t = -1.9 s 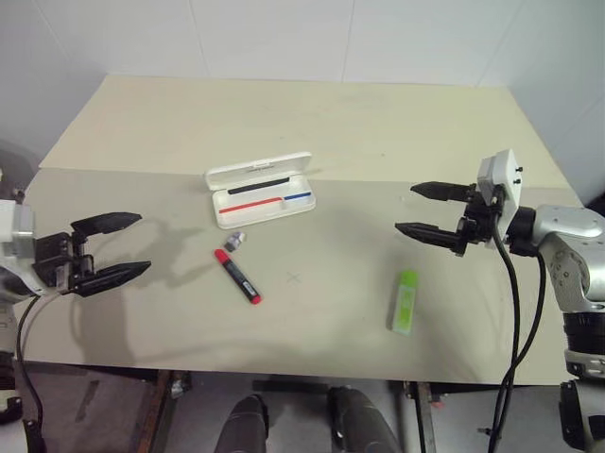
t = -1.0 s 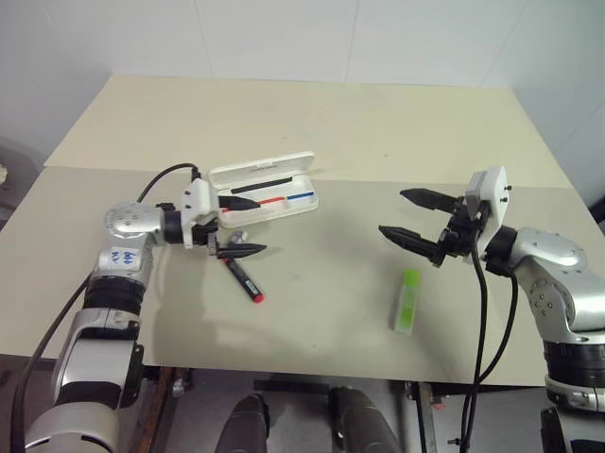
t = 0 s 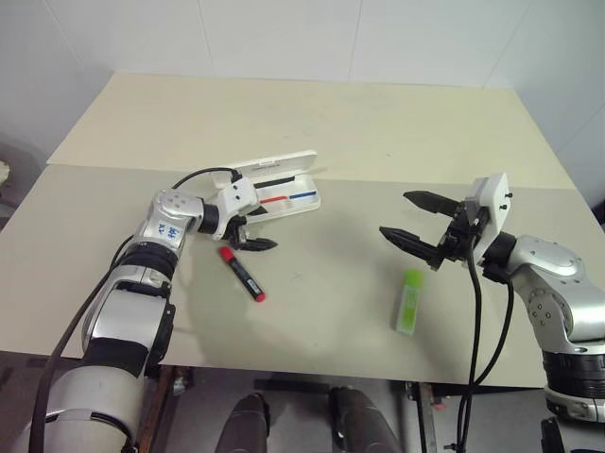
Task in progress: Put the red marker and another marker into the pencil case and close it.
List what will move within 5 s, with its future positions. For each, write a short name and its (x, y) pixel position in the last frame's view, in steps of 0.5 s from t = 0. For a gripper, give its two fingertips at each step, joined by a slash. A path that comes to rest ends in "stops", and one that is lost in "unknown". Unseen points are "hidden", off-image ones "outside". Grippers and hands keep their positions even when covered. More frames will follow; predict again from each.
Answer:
white pencil case: (265, 191) (266, 191) (279, 173) (315, 222) (325, 248) (323, 257) stops
left gripper: (268, 211)/(278, 244) (267, 214)/(272, 226) (276, 201)/(280, 208) (302, 246)/(304, 252) (312, 266)/(312, 280) (313, 272)/(312, 294) (316, 270)/(314, 309) (324, 257)/(322, 304) (315, 245)/(318, 295) (246, 241)/(268, 277) (177, 238)/(217, 260)
right gripper: (403, 194)/(379, 228) (404, 195)/(380, 229) (405, 194)/(380, 227) (428, 205)/(403, 238) (437, 209)/(410, 241) (444, 210)/(415, 243) (447, 210)/(418, 243) (446, 206)/(417, 240) (441, 207)/(414, 241) (427, 220)/(406, 258) (413, 233)/(398, 276)

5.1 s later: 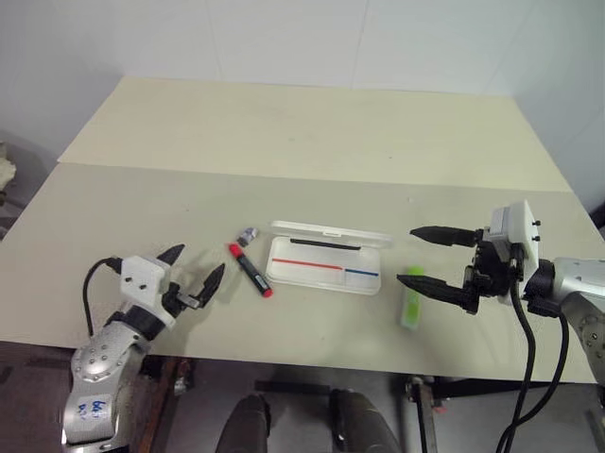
black marker with red cap: (248, 271) (248, 271) (248, 271) (242, 273) (233, 276) (219, 277) (155, 216) (214, 170) (269, 197) (328, 271) (310, 268)
left gripper: (184, 244)/(225, 263) (210, 249)/(249, 260) (213, 251)/(254, 257) (217, 250)/(250, 253) (223, 249)/(241, 250) (216, 247)/(228, 248) (163, 178)/(178, 185) (262, 139)/(270, 156) (321, 183)/(324, 200) (374, 269)/(373, 286) (342, 267)/(340, 281)
right gripper: (409, 232)/(396, 277) (407, 235)/(395, 277) (408, 236)/(395, 278) (409, 236)/(395, 278) (409, 235)/(394, 276) (410, 233)/(394, 273) (410, 224)/(393, 263) (423, 217)/(405, 257) (429, 251)/(418, 303) (422, 243)/(406, 290) (420, 240)/(402, 284)

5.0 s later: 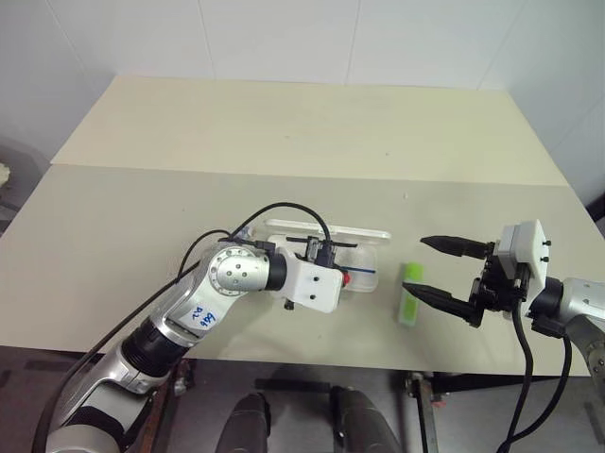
black marker with red cap: (310, 268) (305, 262) (307, 250) (309, 246) (312, 245) (311, 244) (312, 244) (311, 247) (309, 248) stops
left gripper: (342, 267)/(340, 281) (340, 260)/(337, 275) (338, 246)/(335, 261) (341, 241)/(337, 262) (363, 229)/(352, 277) (354, 231)/(361, 289) (287, 231)/(294, 299) (242, 241)/(239, 307) (205, 236)/(198, 297) (188, 228)/(183, 286) (186, 222)/(183, 280)
right gripper: (420, 240)/(402, 284) (420, 235)/(401, 279) (420, 238)/(400, 282) (420, 239)/(401, 281) (421, 238)/(401, 280) (423, 246)/(403, 287) (436, 262)/(405, 287) (429, 277)/(394, 294) (426, 287)/(389, 299) (418, 287)/(383, 296) (419, 279)/(402, 285)

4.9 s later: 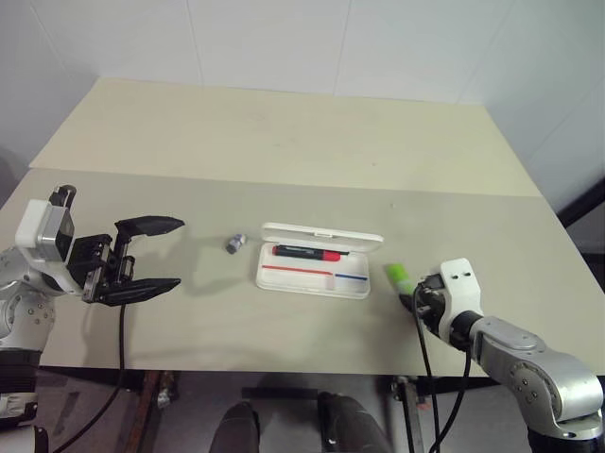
black marker with red cap: (306, 253) (310, 250) (309, 248) (305, 247) (302, 246) (300, 246) (300, 246) (300, 246) (299, 252) (297, 260) (298, 265)
green highlighter: (407, 293) (424, 241) (390, 193) (332, 236) (300, 272) (279, 266) (274, 263) (283, 266) (285, 272) (285, 278) (285, 282)
left gripper: (185, 223)/(181, 280) (191, 219)/(188, 278) (193, 219)/(190, 278) (189, 224)/(186, 284) (181, 236)/(178, 300) (166, 243)/(165, 307) (141, 245)/(144, 304) (126, 244)/(131, 301) (127, 242)/(133, 298) (131, 240)/(139, 295) (138, 237)/(146, 292)
right gripper: (416, 289)/(399, 295) (433, 238)/(414, 246) (396, 188)/(378, 203) (335, 226)/(326, 249) (302, 260)/(298, 282) (282, 254)/(277, 275) (277, 252)/(272, 273) (285, 253)/(280, 274) (285, 252)/(281, 281) (284, 249)/(280, 291) (280, 249)/(276, 294)

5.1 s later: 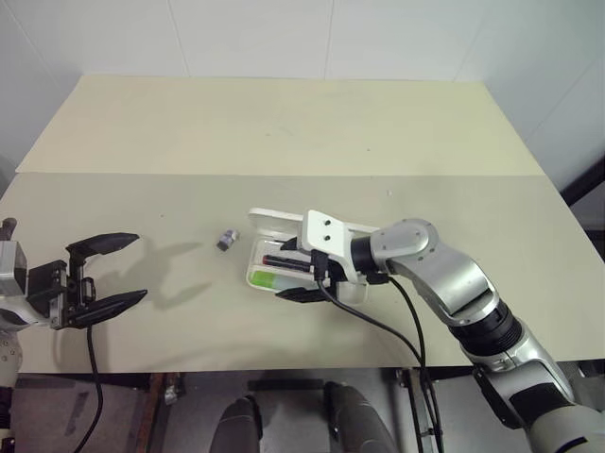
white pencil case: (311, 257) (315, 256) (316, 256) (318, 257) (318, 257) (318, 257) (319, 257) (323, 257) (326, 258) (330, 259) (331, 259)
black marker with red cap: (298, 265) (303, 254) (302, 259) (303, 264) (303, 264) (303, 264) (305, 264) (308, 265) (311, 266) stops
green highlighter: (285, 282) (287, 278) (287, 277) (290, 278) (290, 278) (290, 278) (292, 278) (296, 279) (298, 279) stops
small purple-grey eraser: (228, 240) (228, 240) (228, 240) (231, 240) (231, 240) (231, 240) (233, 240) (235, 230) (233, 207) (231, 184) (261, 194)
left gripper: (140, 236)/(147, 291) (147, 234)/(156, 290) (150, 237)/(160, 293) (149, 238)/(168, 294) (178, 224)/(212, 260) (201, 212)/(235, 240) (215, 222)/(243, 247) (224, 217)/(246, 239) (225, 197)/(242, 216) (227, 178)/(237, 192) (259, 187)/(265, 203)
right gripper: (279, 249)/(274, 294) (281, 261)/(279, 282) (302, 258)/(300, 282) (326, 228)/(321, 280) (354, 209)/(342, 258) (353, 203)/(337, 251) (353, 204)/(336, 252) (355, 206)/(338, 254) (363, 209)/(345, 256) (370, 211)/(352, 259) (391, 226)/(374, 275)

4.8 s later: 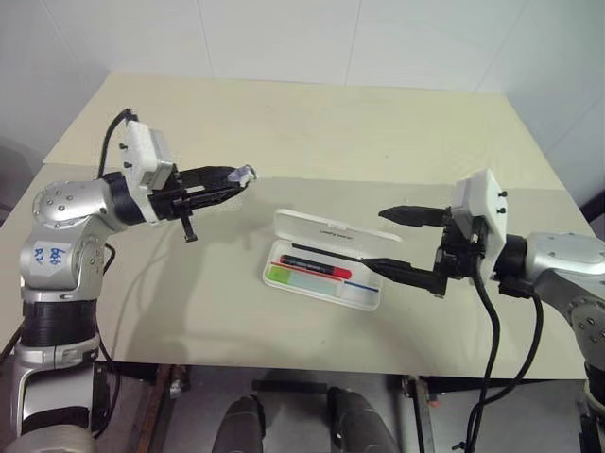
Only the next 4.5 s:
small purple-grey eraser: (242, 176) (289, 221) (337, 266) (356, 284) (356, 286) (357, 288) (360, 291) stops
left gripper: (240, 170)/(248, 185) (288, 214)/(291, 229) (336, 257)/(334, 273) (358, 274)/(354, 292) (365, 274)/(360, 296) (371, 273)/(366, 301) (375, 256)/(368, 304) (377, 235)/(370, 299) (282, 166)/(297, 213) (252, 171)/(257, 183)
right gripper: (378, 213)/(360, 260) (411, 245)/(395, 297) (444, 277)/(429, 334) (463, 298)/(449, 356) (465, 297)/(448, 353) (467, 296)/(446, 350) (465, 286)/(442, 337) (460, 274)/(437, 324) (450, 238)/(423, 284) (438, 224)/(413, 271)

